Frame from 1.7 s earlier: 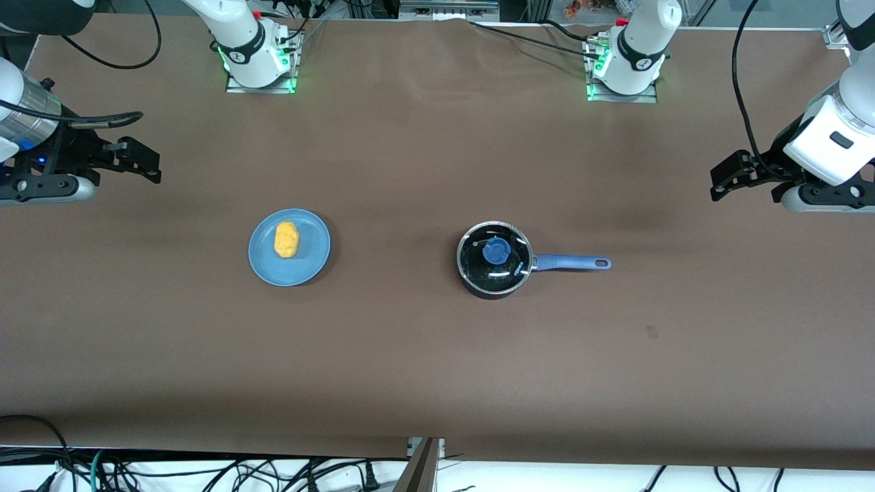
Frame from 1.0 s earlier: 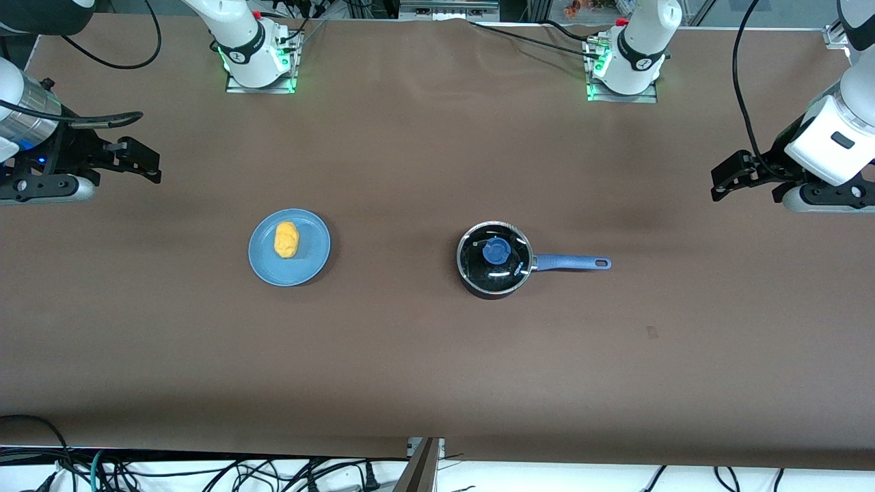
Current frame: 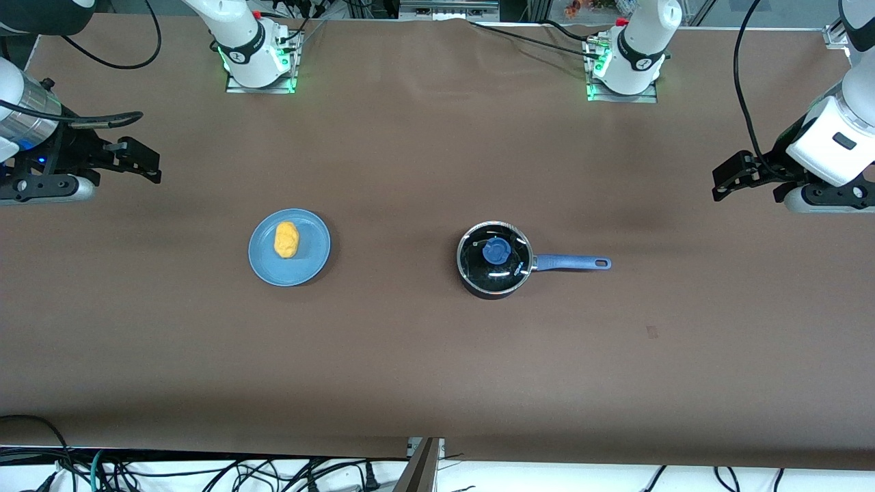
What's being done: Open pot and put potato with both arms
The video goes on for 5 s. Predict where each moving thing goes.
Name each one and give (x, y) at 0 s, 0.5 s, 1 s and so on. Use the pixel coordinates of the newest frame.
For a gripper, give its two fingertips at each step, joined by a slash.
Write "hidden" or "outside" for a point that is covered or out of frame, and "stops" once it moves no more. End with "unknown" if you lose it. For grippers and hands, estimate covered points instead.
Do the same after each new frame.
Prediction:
robot's left gripper: (716, 195)/(772, 196) (716, 195)/(772, 196) (716, 195)/(772, 196) (716, 195)/(772, 196) (716, 195)/(772, 196) (716, 195)/(772, 196) (716, 195)/(772, 196) (701, 198)/(756, 200) (648, 220)/(699, 226) (572, 219)/(617, 216) (498, 246)/(537, 236)
robot's right gripper: (101, 181)/(157, 178) (101, 181)/(157, 178) (101, 181)/(157, 178) (102, 181)/(157, 178) (108, 185)/(163, 182) (108, 185)/(163, 182) (109, 185)/(164, 182) (132, 197)/(183, 193) (169, 218)/(217, 214) (221, 232)/(263, 231) (249, 236)/(287, 237)

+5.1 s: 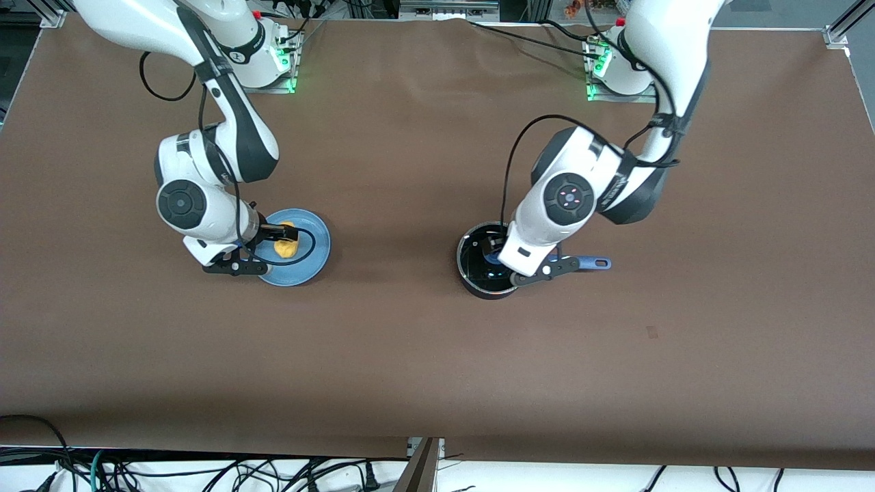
yellow potato: (286, 239) (286, 239) (286, 239) (287, 242) (297, 245) (356, 248) (404, 248) (453, 249) (495, 250) (498, 258) (505, 267)
glass lid with blue knob: (495, 257) (495, 257) (495, 257) (504, 259) (525, 258) (604, 240) (628, 245) (653, 250) (675, 257) stops
robot's left gripper: (493, 248)/(531, 238) (477, 247)/(514, 238) (479, 250)/(510, 243) (486, 250)/(502, 247) (514, 251)/(532, 249) (608, 227)/(628, 229) (700, 209)/(718, 214) (674, 228)/(689, 233) (669, 242)/(693, 250) (705, 240)/(746, 254) (719, 201)/(769, 222)
robot's right gripper: (251, 235)/(289, 237) (262, 234)/(298, 238) (267, 241)/(301, 246) (277, 243)/(297, 246) (284, 251)/(305, 253) (355, 252)/(377, 255) (455, 262)/(475, 267) (485, 260)/(503, 265) (489, 254)/(507, 258) (485, 254)/(506, 259) (472, 253)/(505, 261)

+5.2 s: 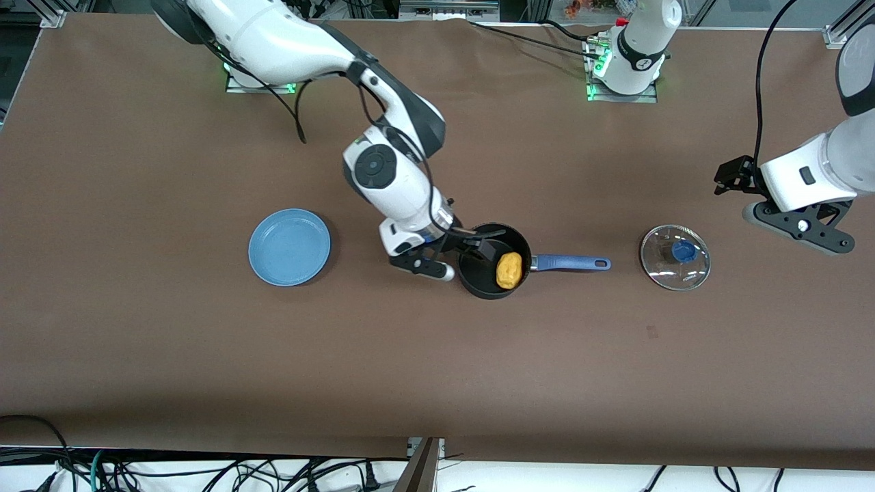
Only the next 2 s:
robot's right gripper: (450, 254)/(486, 262) (346, 246)/(389, 245) (193, 225)/(243, 218) (126, 182)/(181, 179) (97, 164)/(153, 162)

